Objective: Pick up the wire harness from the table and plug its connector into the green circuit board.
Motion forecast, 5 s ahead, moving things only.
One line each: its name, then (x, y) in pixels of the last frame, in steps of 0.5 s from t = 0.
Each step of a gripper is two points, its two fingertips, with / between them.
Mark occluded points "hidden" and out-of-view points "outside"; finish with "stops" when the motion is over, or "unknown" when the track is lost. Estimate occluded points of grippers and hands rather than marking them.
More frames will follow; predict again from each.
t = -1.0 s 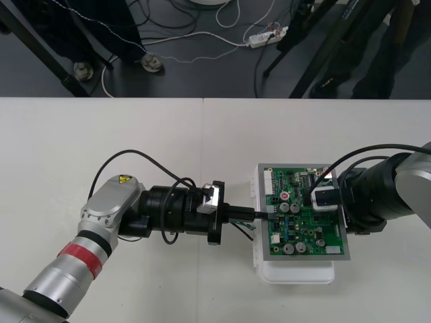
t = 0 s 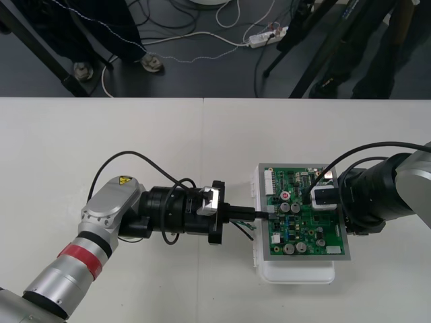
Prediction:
robot's left gripper: (251, 220)/(251, 218) (252, 220)/(252, 218) (251, 220)/(251, 219) (250, 221)/(250, 220) (250, 220)/(250, 219) (249, 222)/(249, 220) (249, 222)/(249, 220) (251, 220)/(251, 219) (254, 222)/(254, 220) (256, 222)/(256, 220) (253, 233)/(254, 205)

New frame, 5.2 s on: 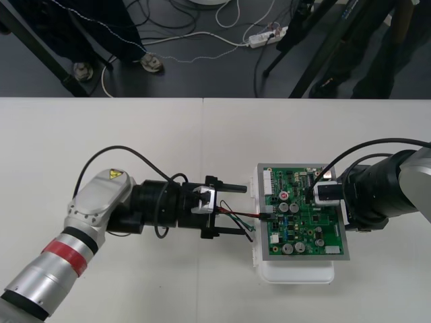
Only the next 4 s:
robot's left gripper: (241, 233)/(243, 197) (203, 207)/(207, 169) (165, 160)/(167, 114) (152, 144)/(150, 98) (147, 142)/(145, 96) stops
robot's right gripper: (344, 222)/(338, 181) (357, 221)/(352, 179) (378, 199)/(370, 152) (377, 192)/(367, 134) (380, 197)/(364, 134) (381, 200)/(365, 137) stops

